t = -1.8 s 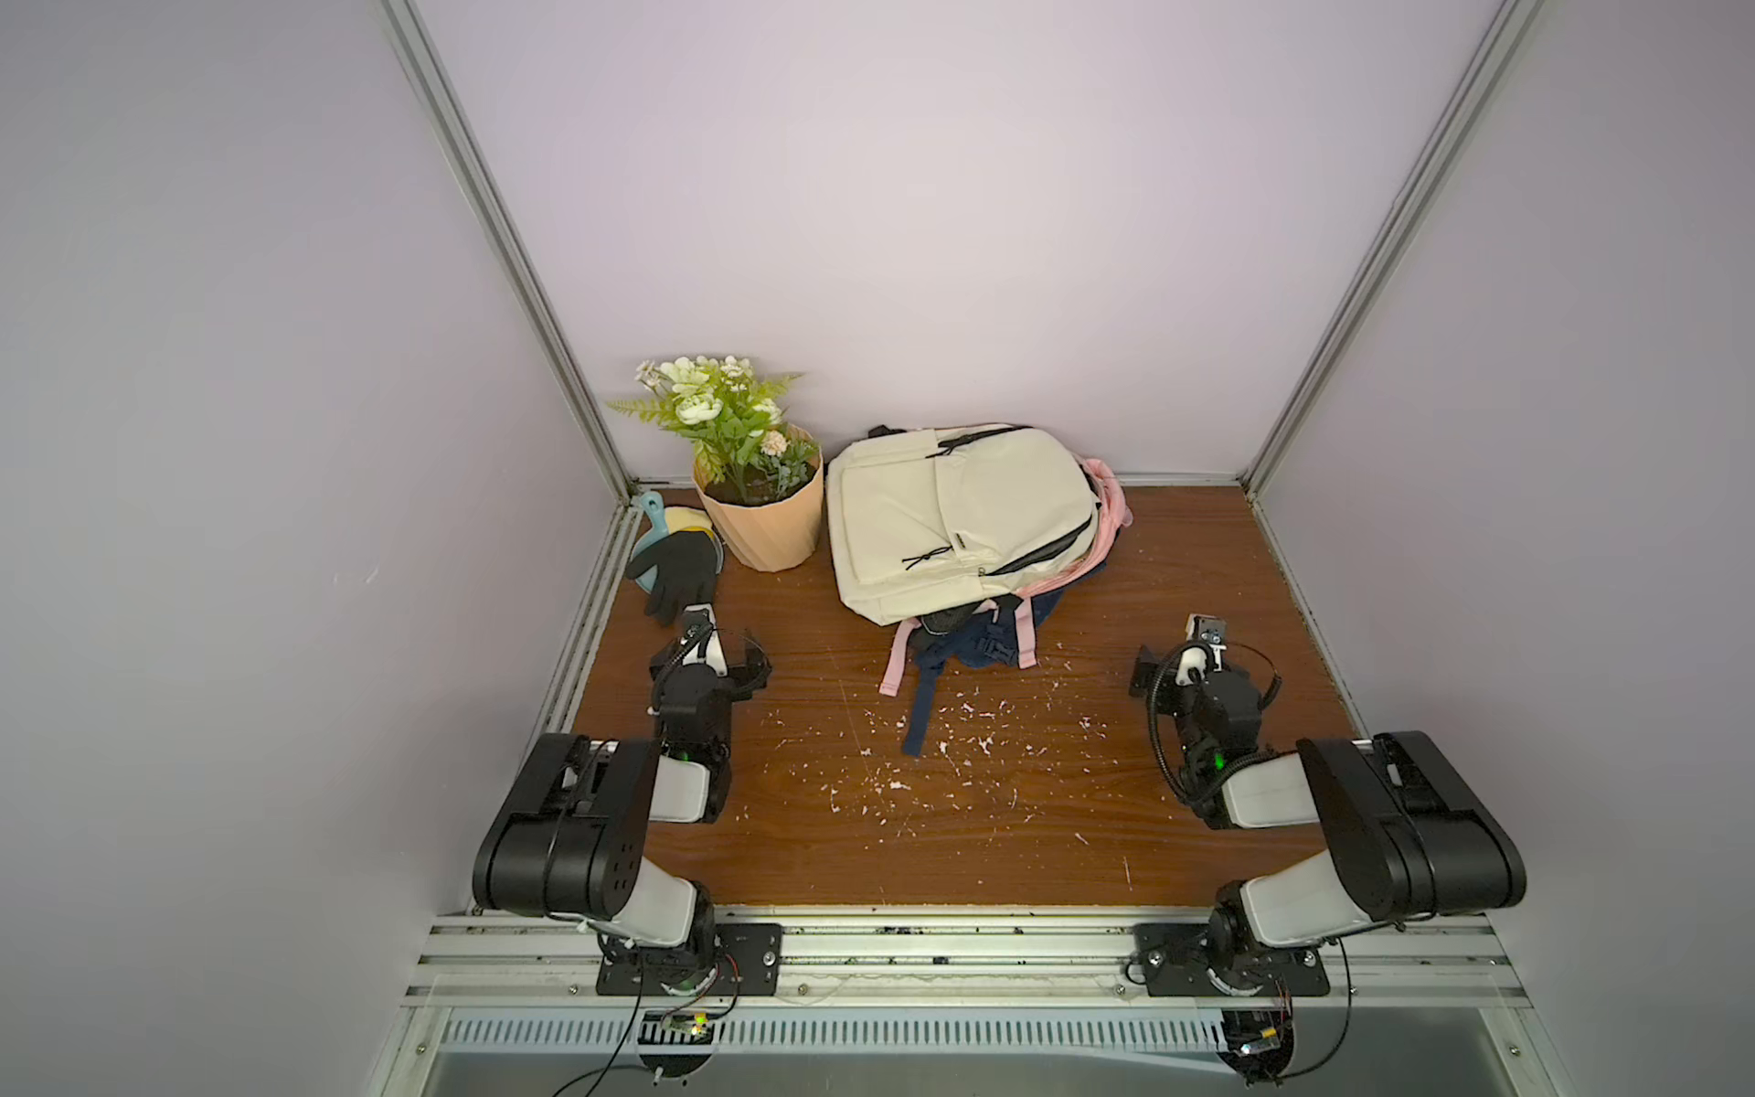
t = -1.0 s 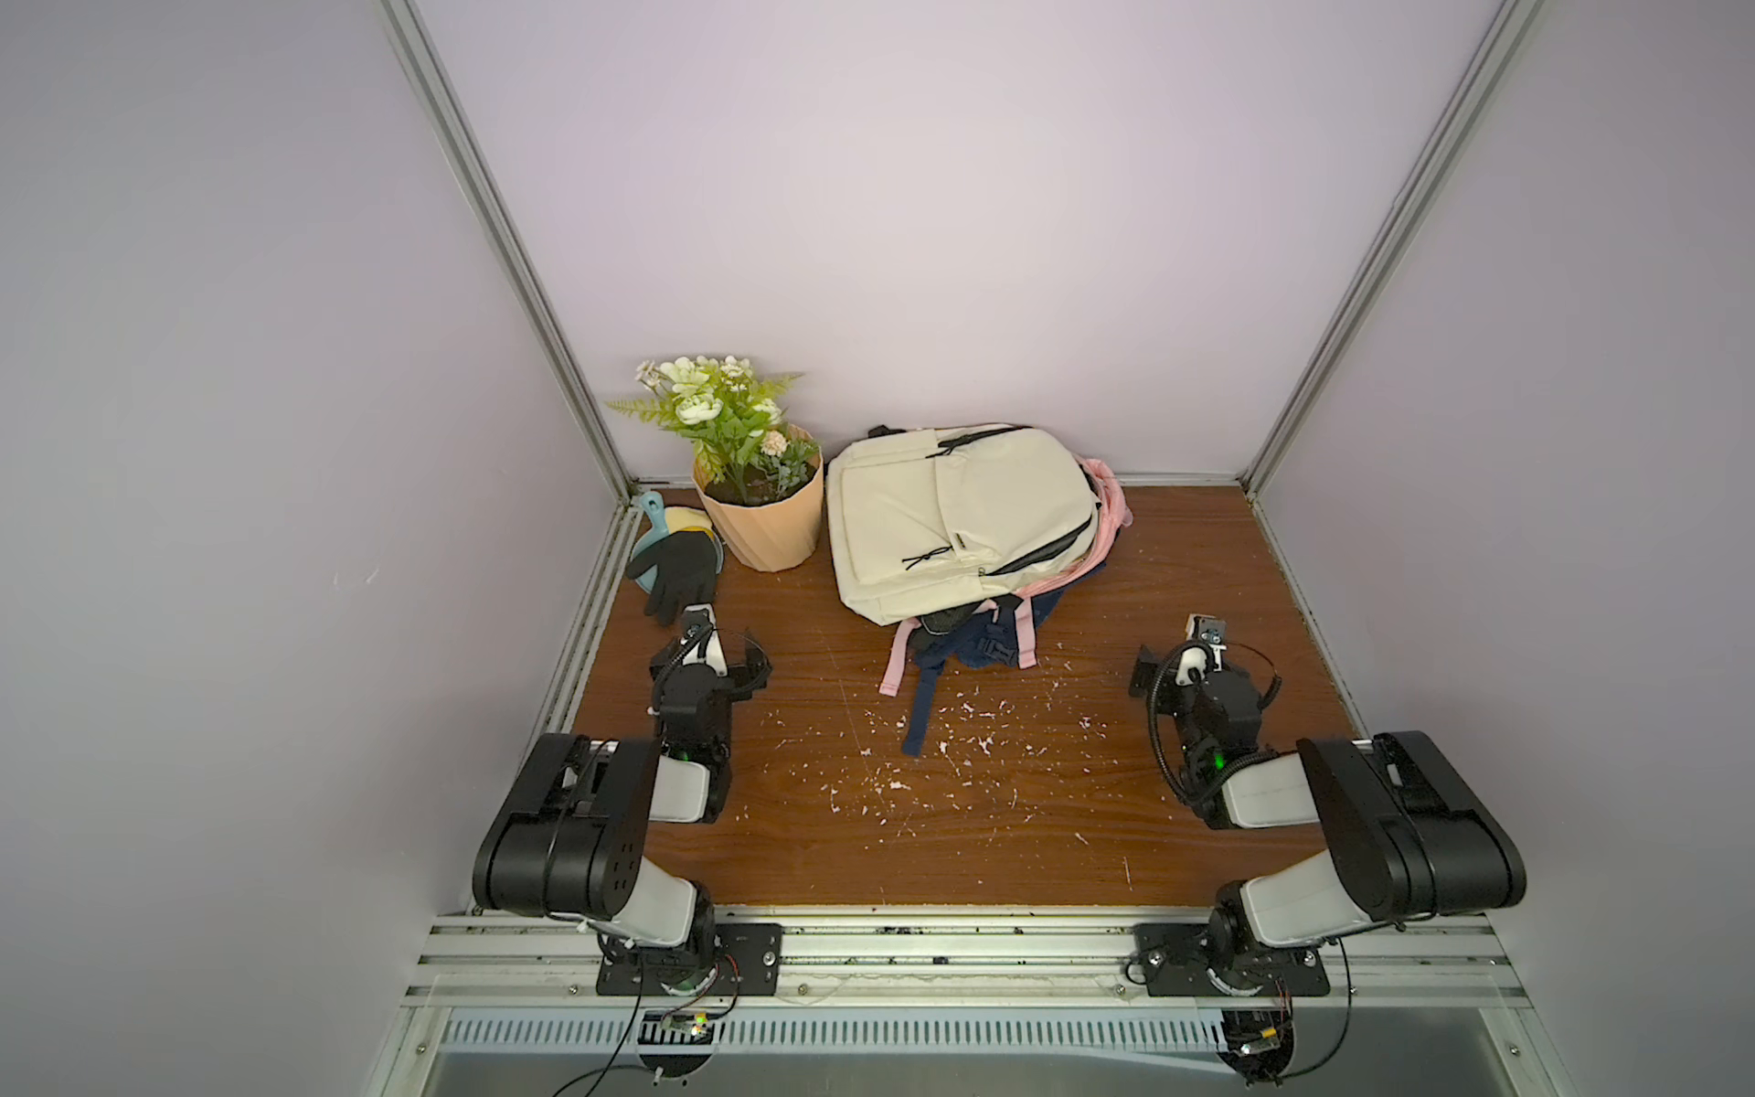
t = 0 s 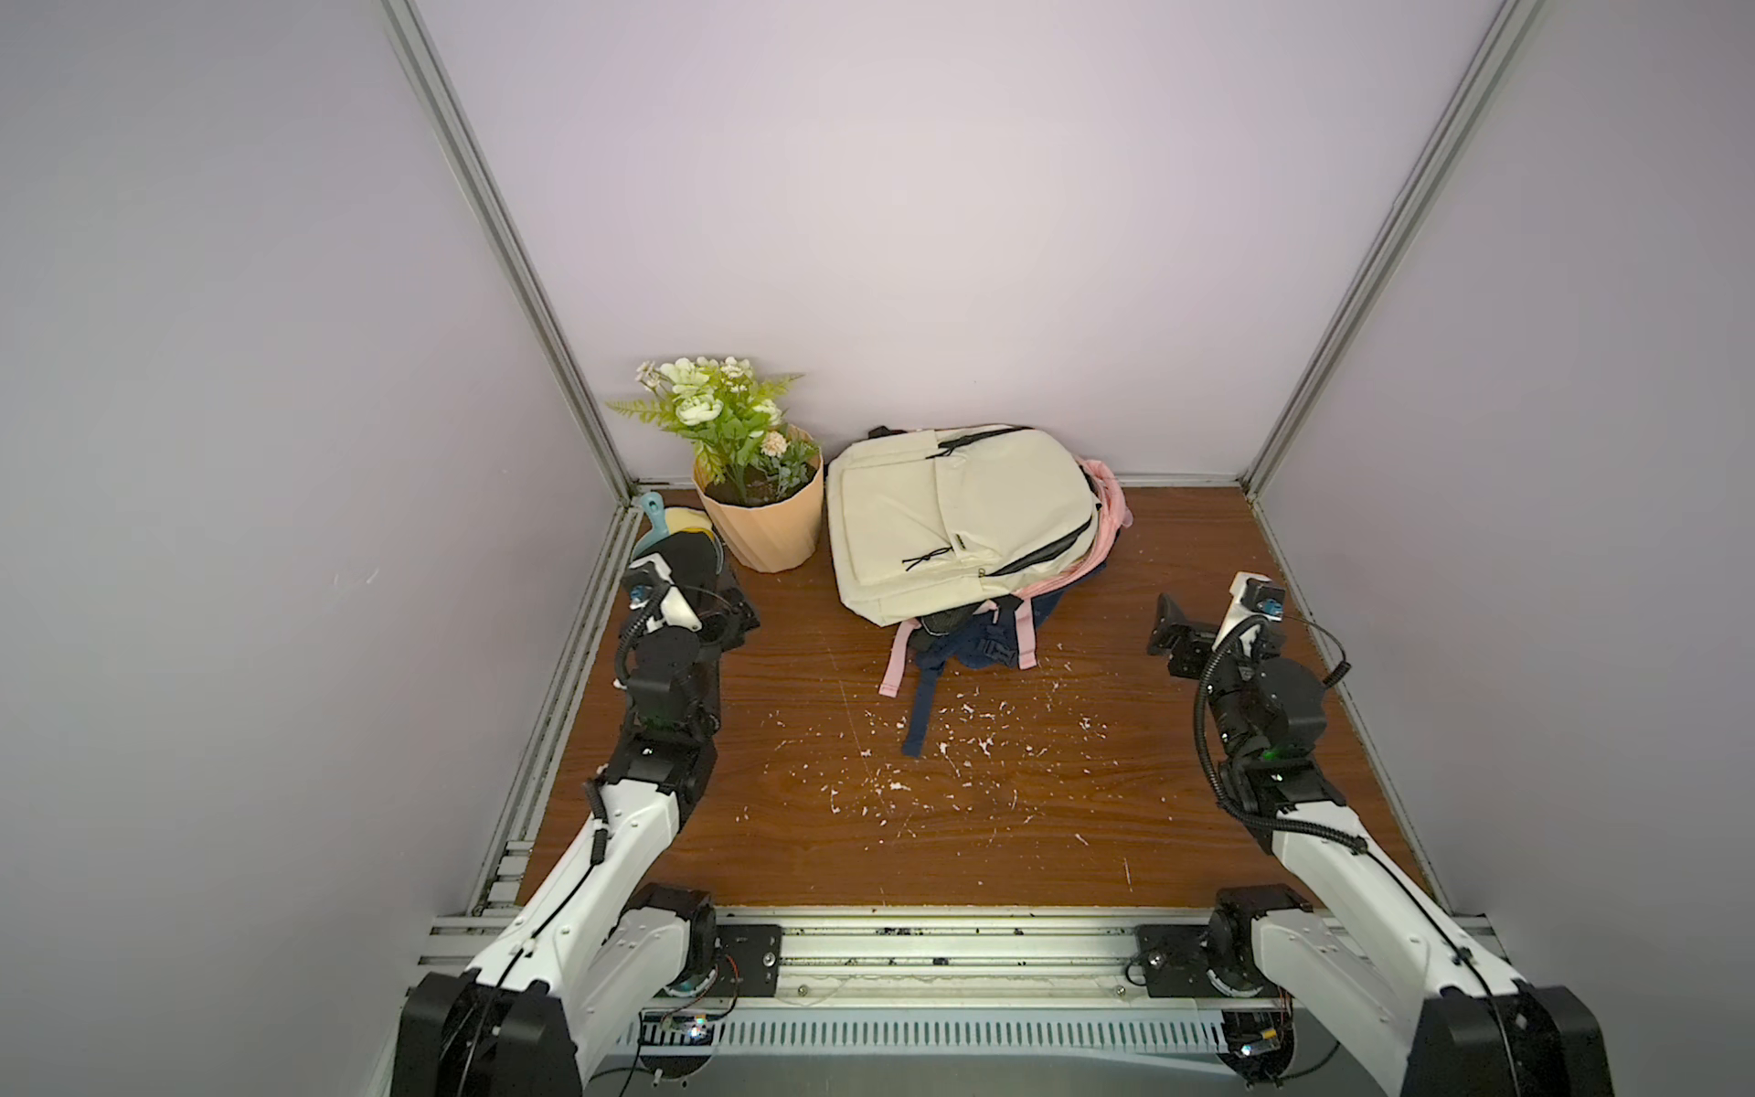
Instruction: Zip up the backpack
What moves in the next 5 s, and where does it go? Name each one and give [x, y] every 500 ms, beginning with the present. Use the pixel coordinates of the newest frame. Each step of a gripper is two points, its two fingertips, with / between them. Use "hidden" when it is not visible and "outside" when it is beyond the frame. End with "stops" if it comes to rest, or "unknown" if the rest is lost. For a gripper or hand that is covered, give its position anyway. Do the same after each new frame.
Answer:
cream backpack: [954, 518] [954, 518] [954, 518] [954, 518] [956, 540] [961, 572] [965, 605] [968, 625] [975, 628] [985, 631] [990, 634]
robot's left gripper: [662, 592]/[729, 566] [704, 612]/[756, 574] [799, 579]/[851, 555] [834, 572]/[869, 556] [845, 567]/[852, 565] [879, 684]/[883, 683] [883, 739]/[943, 737] [889, 662]/[947, 666] [930, 708]/[974, 717] [991, 736]/[1038, 752] [1019, 677]/[1055, 690]
robot's right gripper: [1154, 592]/[1221, 598] [1143, 567]/[1195, 594] [1056, 529]/[1102, 549] [1032, 526]/[1057, 534] [1046, 537]/[1054, 539] [1052, 566]/[1059, 567] [1048, 579]/[1096, 589] [1054, 655]/[1098, 673] [1037, 672]/[1060, 682] [1084, 654]/[1089, 656] [1084, 655]/[1088, 657]

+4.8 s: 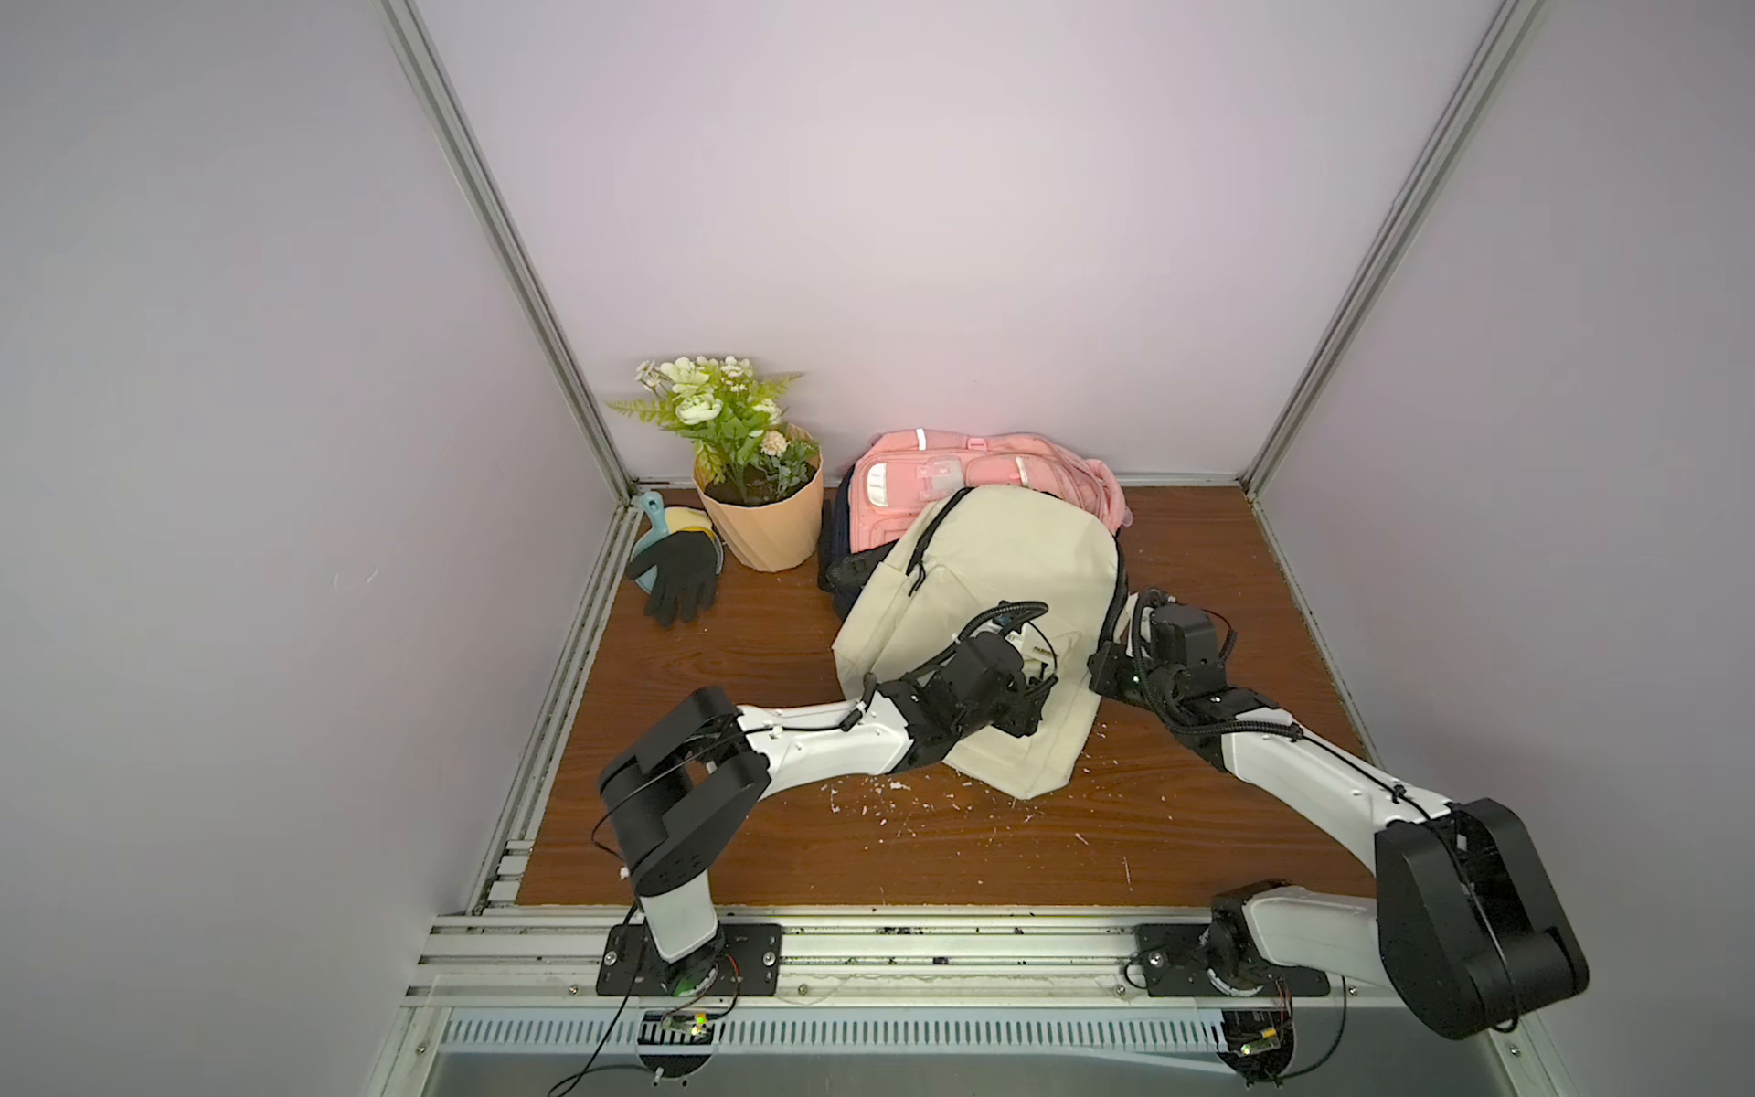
cream backpack: [990, 634] [990, 634] [990, 634] [990, 634] [990, 638] [989, 646] [988, 657] [989, 662] [993, 665] [999, 674] [1007, 690]
robot's left gripper: [1008, 677]/[1050, 691] [1024, 688]/[1048, 697] [1031, 689]/[1039, 692] [1026, 674]/[1030, 676] [975, 655]/[979, 656] [891, 625]/[894, 625] [875, 638]/[890, 637] [846, 634]/[890, 631] [882, 645]/[899, 645] [893, 658]/[896, 659] [907, 684]/[910, 685]
robot's right gripper: [1085, 654]/[1089, 656] [1084, 656]/[1088, 658] [1084, 657]/[1088, 658] [1084, 659]/[1088, 661] [1086, 660]/[1090, 662] [1089, 660]/[1093, 661] [1089, 659]/[1093, 660] [1095, 661]/[1099, 663] [1091, 661]/[1106, 665] [1091, 624]/[1133, 636] [977, 651]/[1001, 646]

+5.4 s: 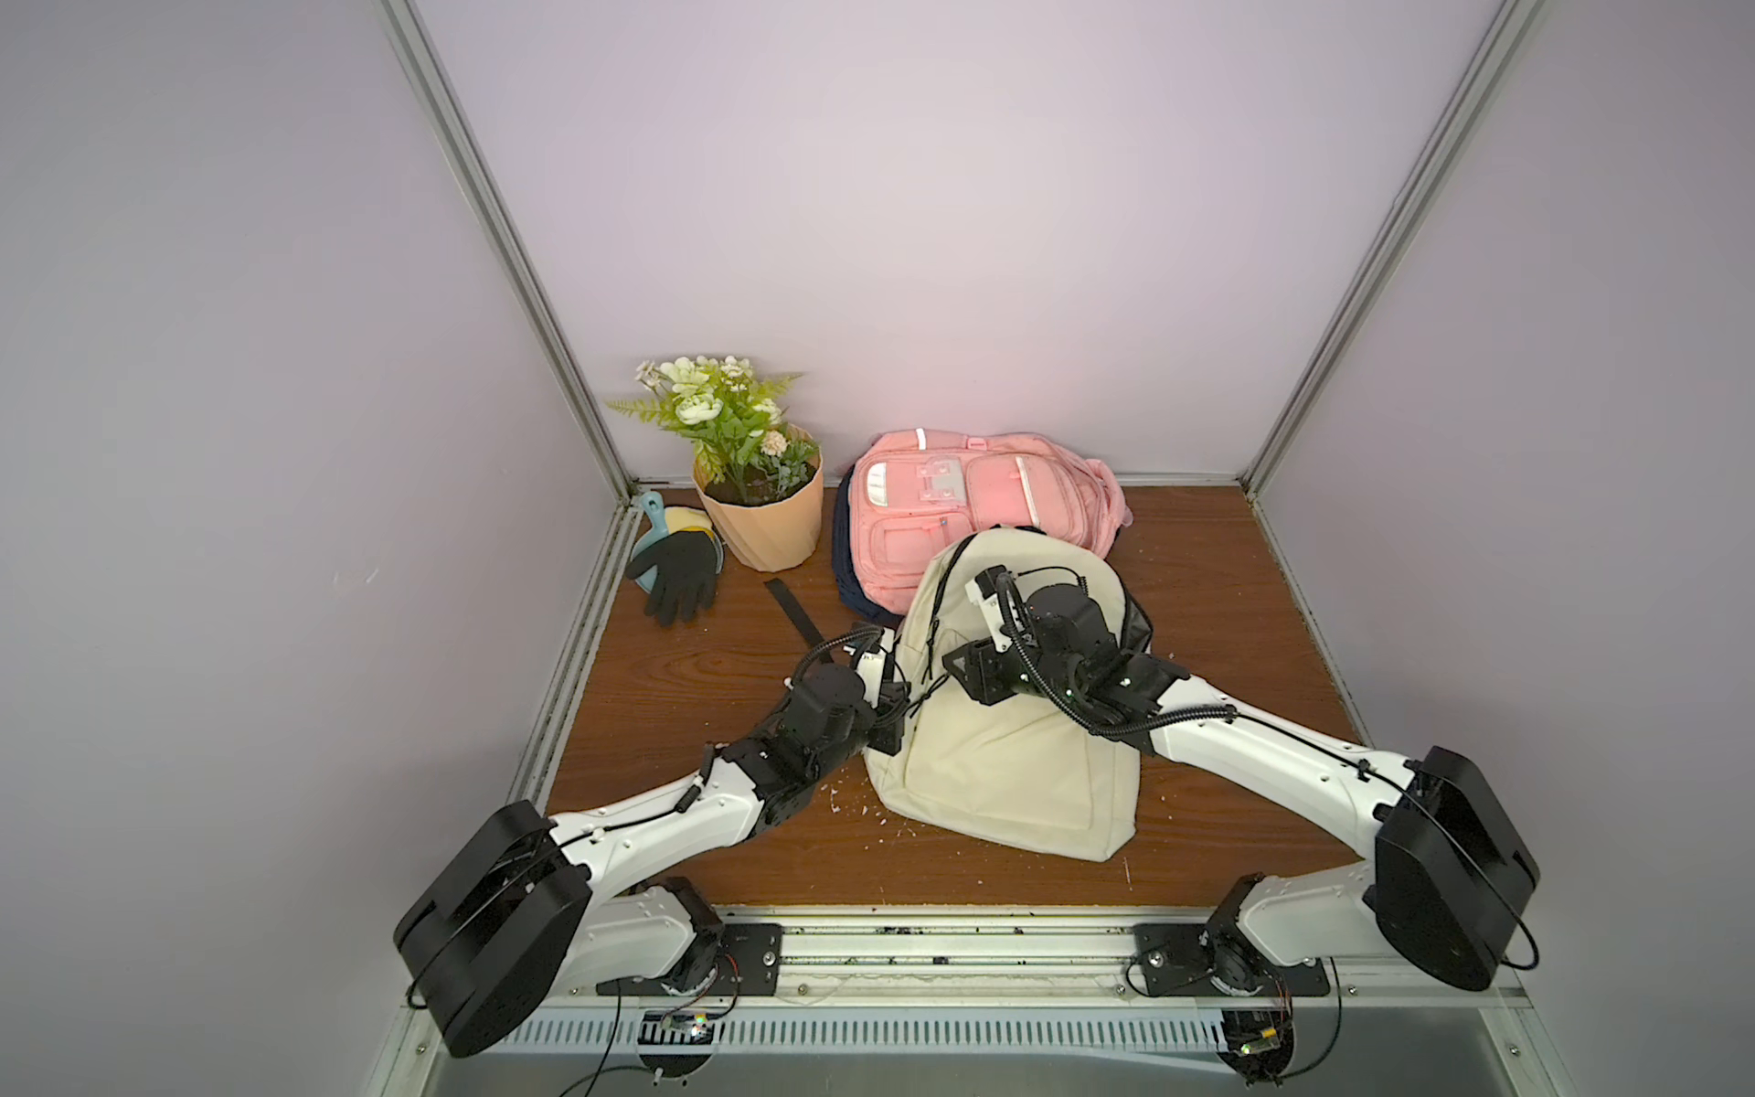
robot's left gripper: [908, 687]/[912, 688] [915, 692]/[918, 693] [922, 698]/[926, 699] [922, 700]/[926, 701] [917, 693]/[921, 694] [913, 691]/[917, 693] [897, 684]/[921, 692] [895, 620]/[948, 634] [893, 647]/[926, 652] [919, 649]/[924, 650] [922, 654]/[926, 654]
robot's right gripper: [938, 660]/[959, 653] [930, 644]/[947, 639] [923, 642]/[941, 638] [933, 638]/[933, 638] [950, 608]/[950, 608] [963, 568]/[963, 568] [954, 566]/[954, 566] [949, 563]/[949, 563] [941, 577]/[962, 573] [925, 582]/[945, 581] [936, 580]/[941, 580]

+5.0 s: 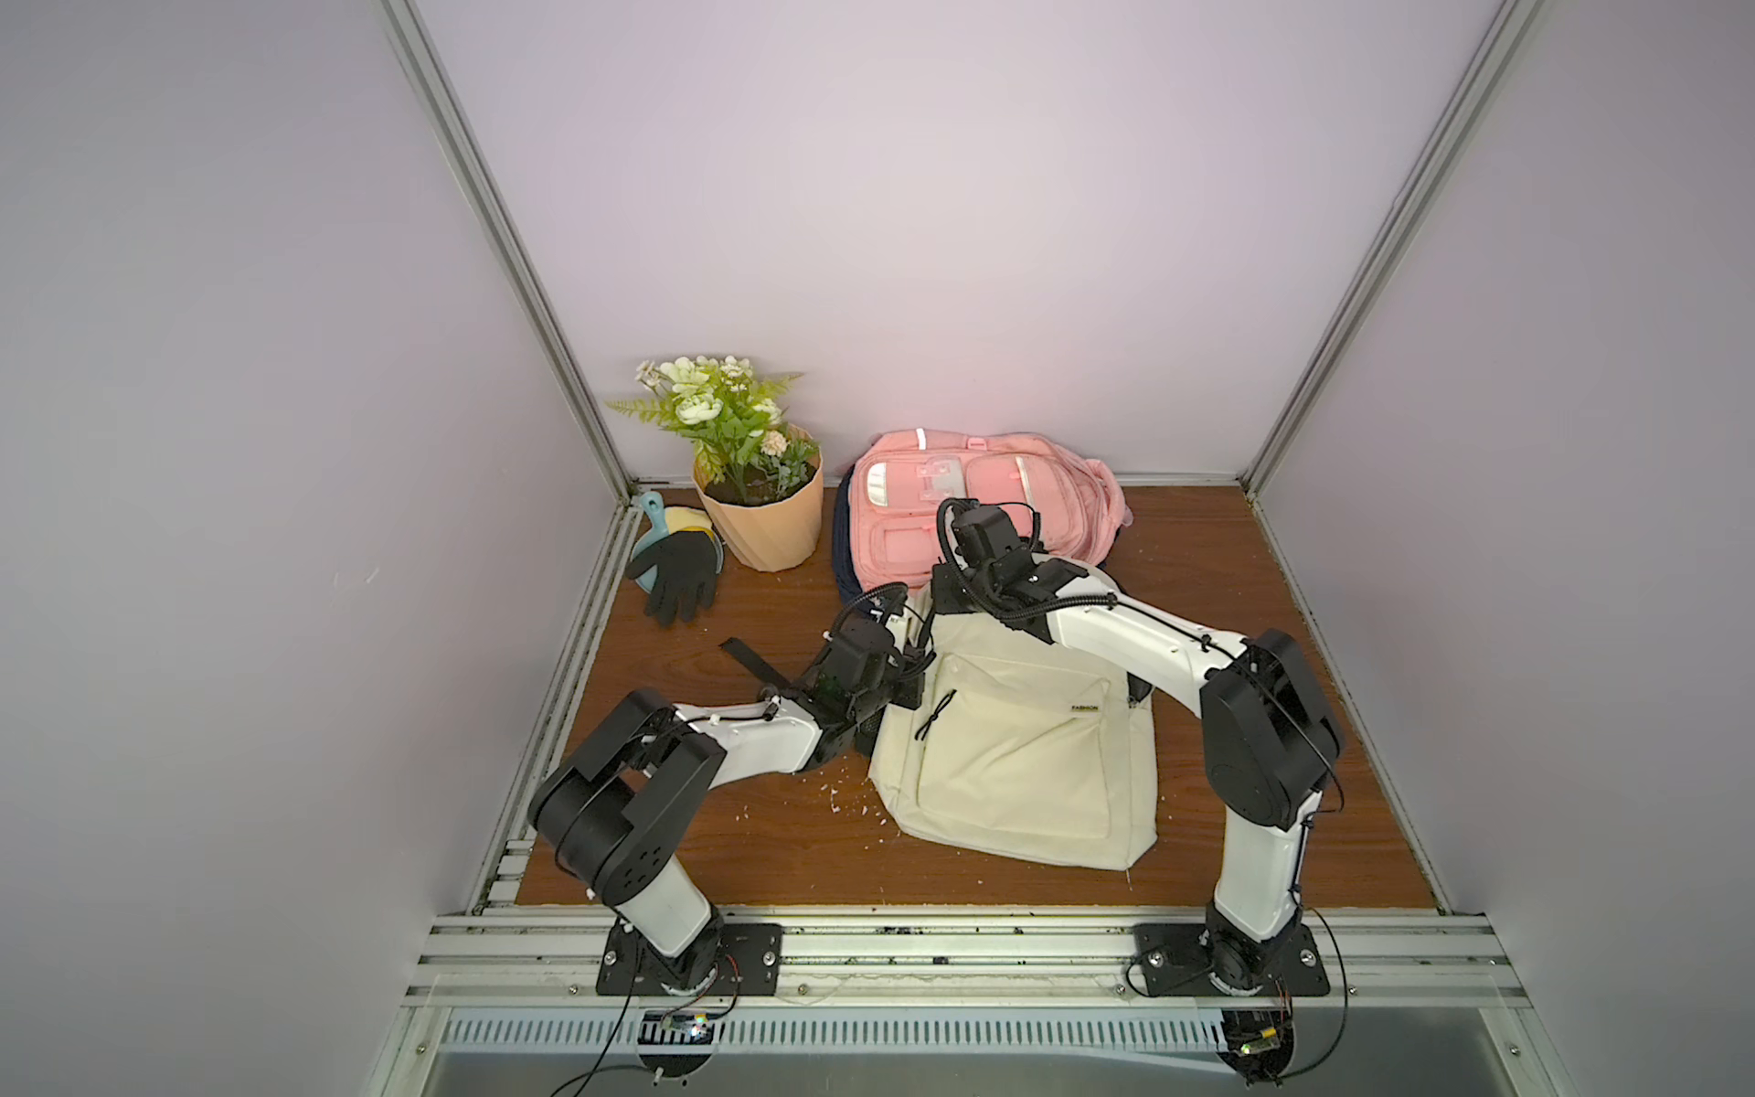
robot's right gripper: [936, 580]/[941, 580] [943, 575]/[943, 575] [946, 578]/[946, 578] [943, 587]/[952, 587] [945, 596]/[945, 596] [954, 551]/[954, 551] [950, 606]/[968, 604] [931, 629]/[952, 621] [918, 626]/[933, 618] [927, 626]/[931, 624] [940, 603]/[941, 603]

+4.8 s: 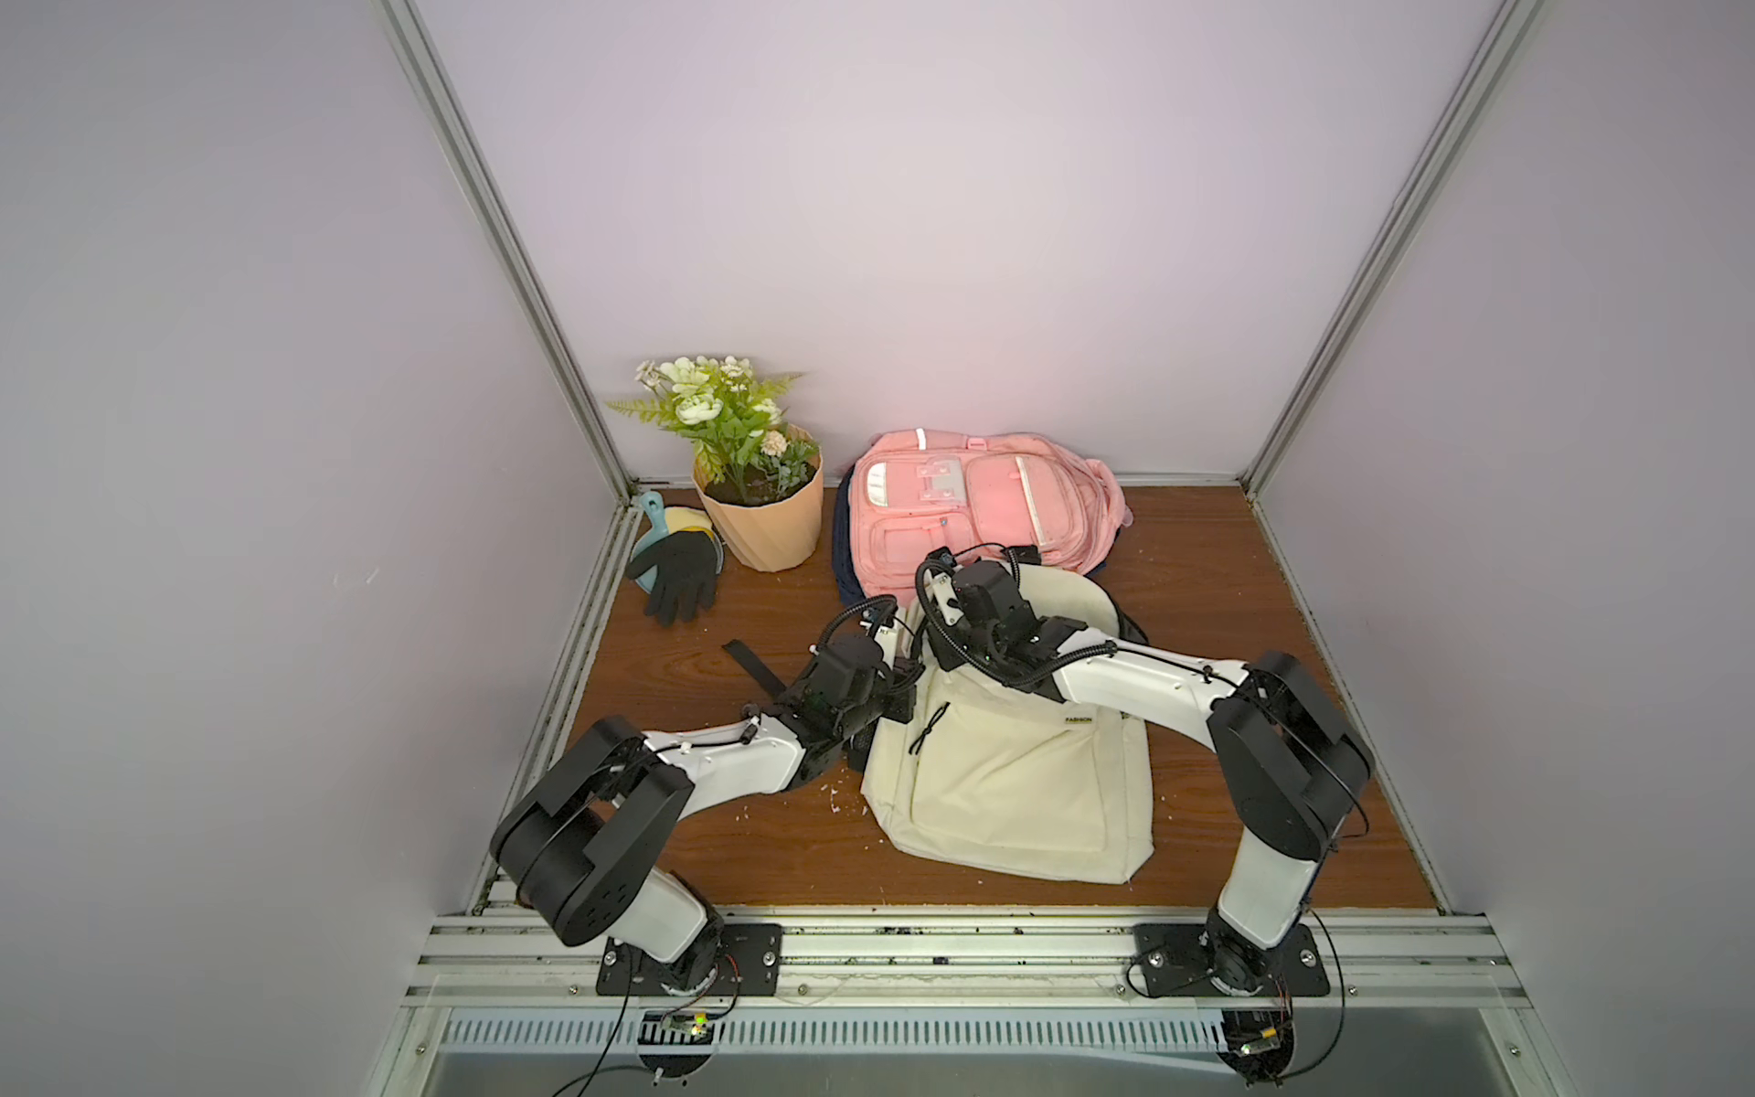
cream backpack: [1009, 732] [1007, 723] [1006, 728] [1004, 730] [1004, 727] [999, 724] [985, 717] stops
robot's left gripper: [915, 665]/[919, 666] [916, 653]/[920, 654] [910, 659]/[914, 660] [910, 663]/[913, 664] [909, 661]/[913, 661] [905, 657]/[909, 658] [880, 599]/[929, 607] [914, 597]/[917, 598] [903, 607]/[906, 607] stops
robot's right gripper: [932, 619]/[933, 618] [944, 580]/[945, 579] [932, 612]/[933, 612] [918, 593]/[918, 592] [969, 548]/[970, 547] [988, 538]/[988, 538] [937, 547]/[938, 547] [956, 539]/[957, 539] [970, 539]/[970, 539] [943, 527]/[943, 527] [973, 519]/[973, 519]

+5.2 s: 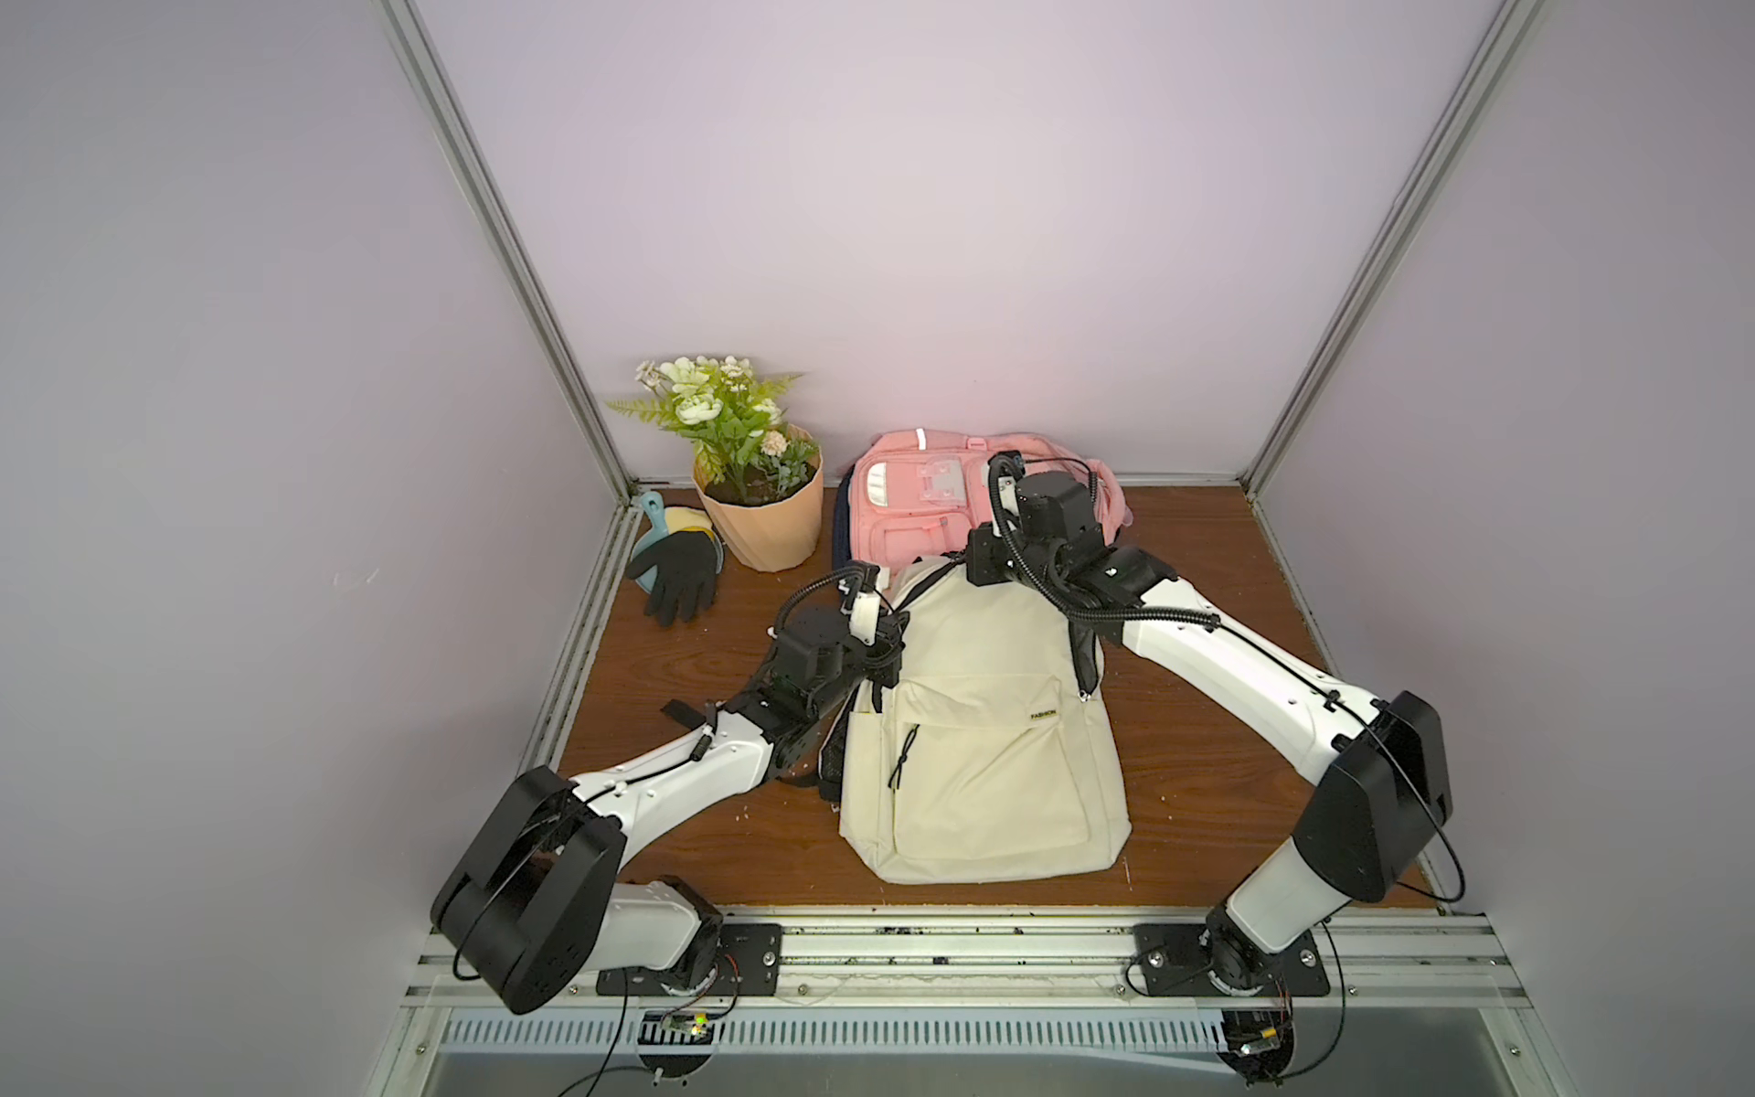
robot's left gripper: [901, 614]/[907, 615] [891, 566]/[941, 581] [917, 566]/[926, 569] [913, 580]/[916, 581] [913, 579]/[916, 580] [901, 571]/[926, 579] [914, 571]/[917, 572] stops
robot's right gripper: [970, 529]/[970, 529] [934, 518]/[934, 518] [955, 518]/[955, 518] [965, 534]/[965, 534] [970, 533]/[970, 533] [928, 526]/[928, 526] [958, 516]/[958, 516] [960, 524]/[960, 524] [888, 550]/[888, 550] [886, 542]/[886, 542] [991, 530]/[991, 530]

